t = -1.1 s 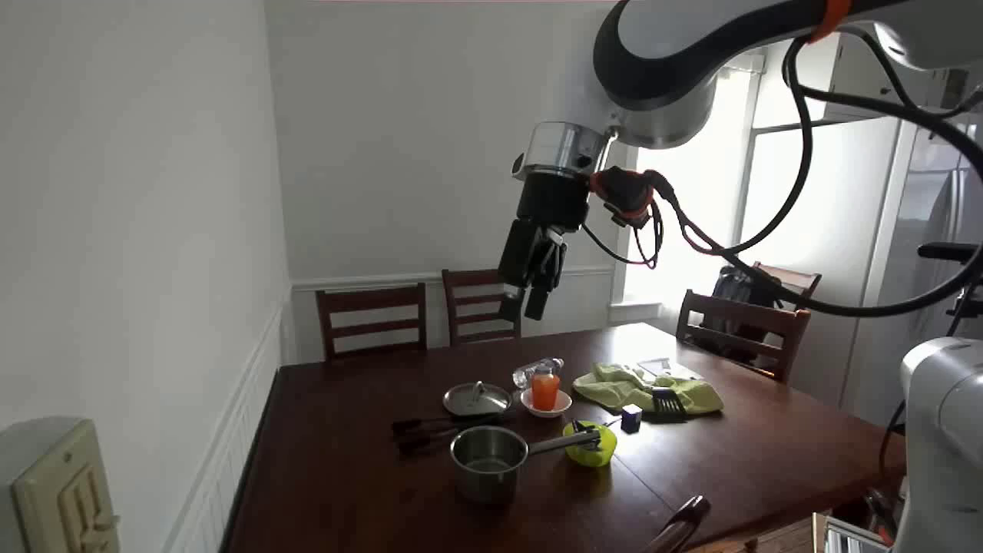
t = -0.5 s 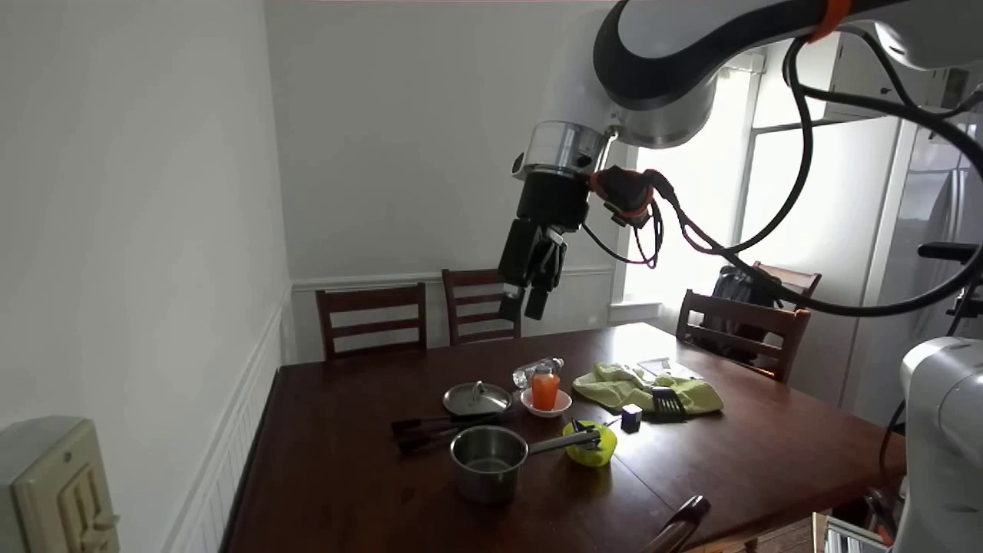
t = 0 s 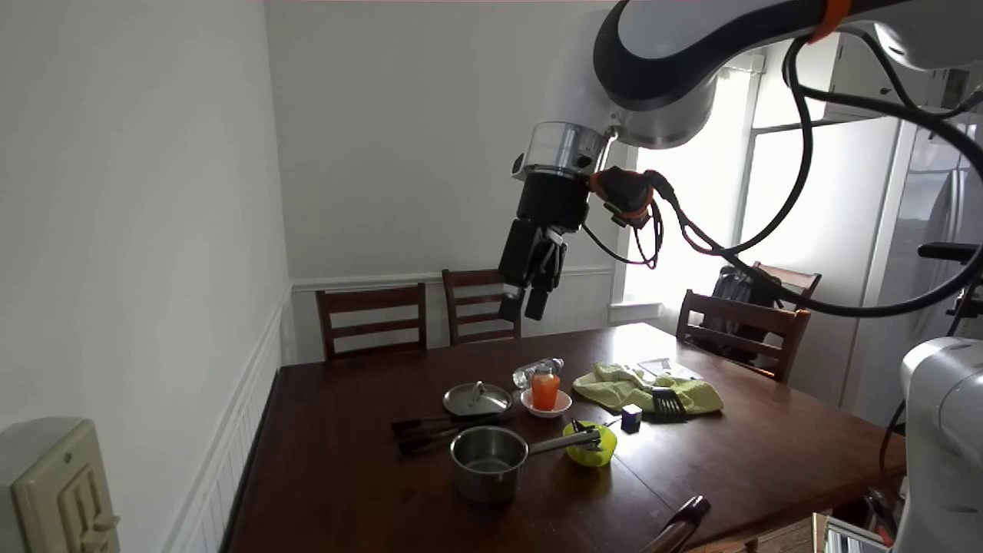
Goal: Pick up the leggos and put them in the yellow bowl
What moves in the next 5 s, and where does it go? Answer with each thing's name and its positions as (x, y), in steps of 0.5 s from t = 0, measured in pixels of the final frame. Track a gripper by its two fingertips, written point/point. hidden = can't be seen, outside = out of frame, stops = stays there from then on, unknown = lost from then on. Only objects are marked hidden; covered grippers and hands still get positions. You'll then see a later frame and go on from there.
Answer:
gripper: (532, 316)/(508, 317) (532, 316)/(508, 317) (532, 316)/(508, 317) (539, 314)/(511, 316) (614, 330)/(582, 335) (650, 310)/(616, 314) (652, 309)/(616, 312) (699, 342)/(660, 339) (695, 374)/(656, 368) (683, 383)/(647, 371) (662, 416)/(635, 396)

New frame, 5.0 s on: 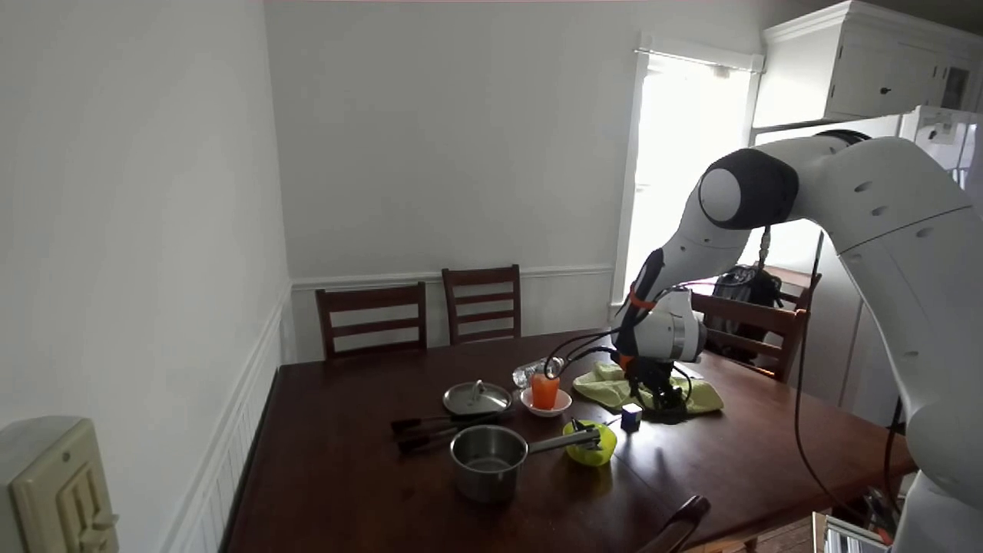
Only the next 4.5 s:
blue lego block: (631, 418) (631, 418) (626, 404) (619, 390) (584, 398) (587, 418) (593, 414) (606, 418) (605, 425) (601, 433)
gripper: (662, 416)/(635, 396) (646, 417)/(622, 399) (642, 420)/(630, 412) (630, 398)/(619, 391) (582, 411)/(569, 404) (593, 431)/(578, 426) (601, 422)/(587, 417) (614, 424)/(598, 420) (625, 428)/(600, 422) (632, 424)/(593, 415)

